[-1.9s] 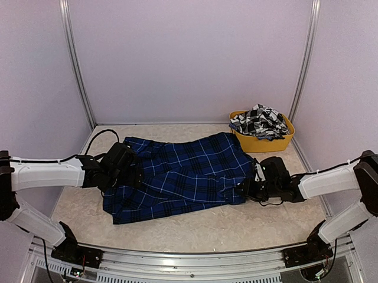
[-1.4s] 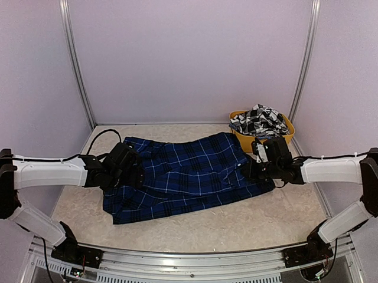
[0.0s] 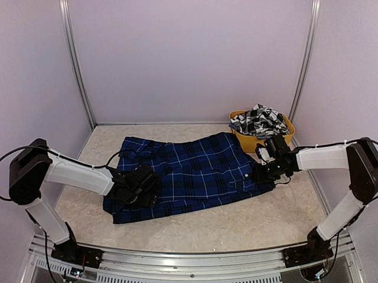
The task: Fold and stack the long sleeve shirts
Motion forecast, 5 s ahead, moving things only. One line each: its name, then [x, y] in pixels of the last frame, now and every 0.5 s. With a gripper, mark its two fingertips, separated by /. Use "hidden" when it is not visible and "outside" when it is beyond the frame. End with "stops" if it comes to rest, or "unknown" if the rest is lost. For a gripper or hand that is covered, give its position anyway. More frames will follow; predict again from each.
blue plaid long sleeve shirt: [184, 176] [183, 181] [185, 186] [187, 189] [187, 189] [188, 190] [196, 196] stops
robot's left gripper: [131, 189]/[154, 197] [131, 192]/[155, 198] [129, 201]/[153, 207] [128, 203]/[152, 209] [129, 189]/[153, 192] [130, 191]/[153, 193] [133, 179]/[155, 179] [131, 166]/[152, 164] [133, 153]/[151, 148] [137, 161]/[149, 159] [140, 159]/[145, 158]
robot's right gripper: [252, 178]/[260, 177] [252, 183]/[259, 183] [258, 202]/[265, 203] [262, 202]/[270, 204] [248, 191]/[257, 190] [249, 195]/[257, 195] [258, 208]/[266, 209] [260, 164]/[275, 166] [255, 159]/[268, 159] [252, 161]/[264, 160] [251, 161]/[262, 160]

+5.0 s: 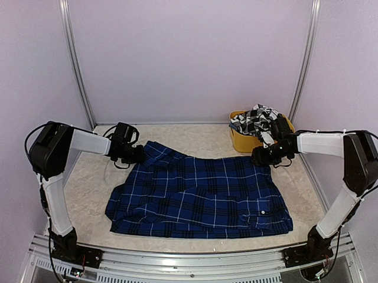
blue plaid long sleeve shirt: [196, 196] [196, 196] [196, 195] [195, 195] [194, 196] [194, 198] [190, 198] [188, 200] [189, 202] [191, 203] [193, 203]
robot's left gripper: [141, 158]/[144, 158] [142, 153]/[143, 153] [134, 128]/[134, 128] [130, 130]/[131, 130] [112, 144]/[113, 144] [106, 166]/[107, 166] [89, 148]/[89, 148] [84, 141]/[84, 141] [92, 151]/[92, 151] [115, 164]/[115, 164] [128, 147]/[129, 147]
robot's right gripper: [251, 161]/[262, 161] [251, 161]/[263, 160] [257, 159]/[267, 158] [263, 163]/[266, 162] [263, 167]/[271, 166] [261, 161]/[273, 160] [262, 160]/[274, 159] [264, 154]/[276, 154] [254, 168]/[266, 166] [246, 189]/[257, 186] [248, 192]/[259, 189]

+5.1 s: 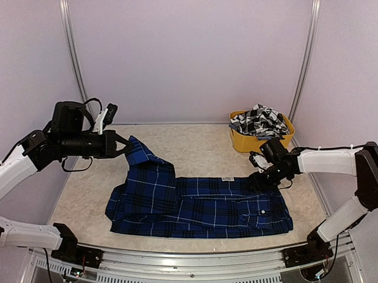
robot's left gripper: [132, 146]/[133, 146] [177, 170]/[179, 170] [195, 172]/[205, 172] [169, 161]/[182, 162] [151, 161]/[166, 160] [145, 161]/[161, 159] [137, 168]/[152, 163] [145, 185]/[159, 181] [141, 184]/[157, 181] [141, 179]/[158, 179] [141, 180]/[159, 179]
robot's right gripper: [247, 189]/[259, 186] [230, 169]/[242, 162] [227, 179]/[239, 173] [209, 177]/[222, 171] [198, 180]/[206, 175] [202, 175]/[202, 175] [217, 163]/[218, 163] [233, 165]/[233, 165] [245, 169]/[245, 169] [250, 177]/[251, 176] [246, 184]/[253, 183]

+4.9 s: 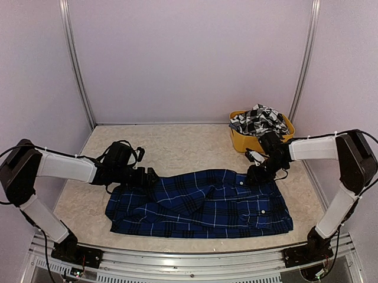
robot's left gripper: [141, 180]/[159, 179] [141, 179]/[159, 179] [141, 180]/[159, 180] [141, 180]/[159, 180] [139, 177]/[158, 177] [136, 173]/[156, 174] [136, 171]/[157, 174] [142, 168]/[164, 172] [146, 171]/[168, 177] [148, 180]/[170, 189] [143, 188]/[165, 199]
robot's right gripper: [246, 183]/[252, 182] [243, 183]/[249, 183] [241, 182]/[246, 182] [242, 184]/[243, 184] [248, 178]/[248, 178] [256, 175]/[256, 175] [262, 177]/[262, 177] [257, 183]/[261, 183] [255, 191]/[261, 192] [260, 186]/[260, 186] [267, 182]/[267, 182]

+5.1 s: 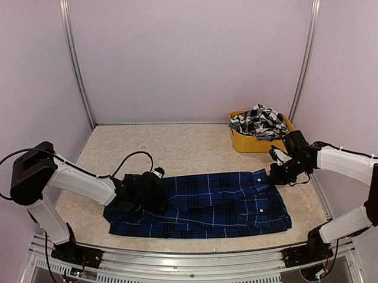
blue plaid long sleeve shirt: [198, 206] [198, 208] [198, 208] [198, 206] [197, 201] [193, 202] [193, 201] [195, 199] [198, 195] stops
robot's left gripper: [144, 189]/[165, 200] [144, 188]/[166, 199] [149, 187]/[172, 191] [141, 202]/[162, 198] [151, 173]/[170, 169] [157, 148]/[175, 146] [145, 153]/[164, 149] [156, 153]/[173, 148] [172, 143]/[187, 139] [158, 141]/[174, 138] [156, 166]/[173, 162]
robot's right gripper: [268, 182]/[269, 182] [266, 178]/[272, 178] [244, 192]/[250, 192] [244, 195]/[249, 194] [240, 203]/[246, 202] [222, 216]/[229, 213] [217, 200]/[224, 197] [220, 198]/[227, 195] [220, 197]/[228, 194] [218, 201]/[225, 197] [225, 210]/[232, 207]

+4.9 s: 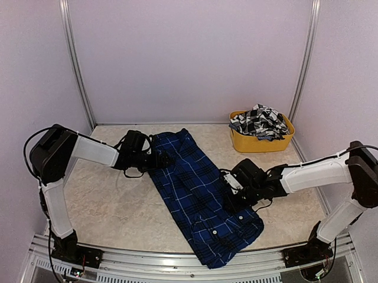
blue plaid long sleeve shirt: [200, 197] [196, 192] [188, 188] [187, 187] [187, 187] [187, 188] [186, 193] [186, 198] stops
robot's left gripper: [155, 166]/[172, 162] [167, 152]/[183, 148] [156, 144]/[172, 141] [145, 147]/[164, 149] [156, 203]/[173, 220] [155, 224]/[173, 242] [160, 233]/[173, 245] [174, 249]/[174, 250] [175, 246]/[175, 246] [174, 242]/[174, 243] [172, 250]/[172, 251]
robot's right gripper: [224, 208]/[231, 204] [219, 214]/[225, 211] [201, 208]/[208, 206] [207, 207]/[219, 197] [212, 228]/[221, 214] [212, 238]/[221, 223] [216, 238]/[219, 231] [225, 242]/[225, 242] [223, 233]/[223, 232] [220, 243]/[228, 229] [224, 249]/[235, 235]

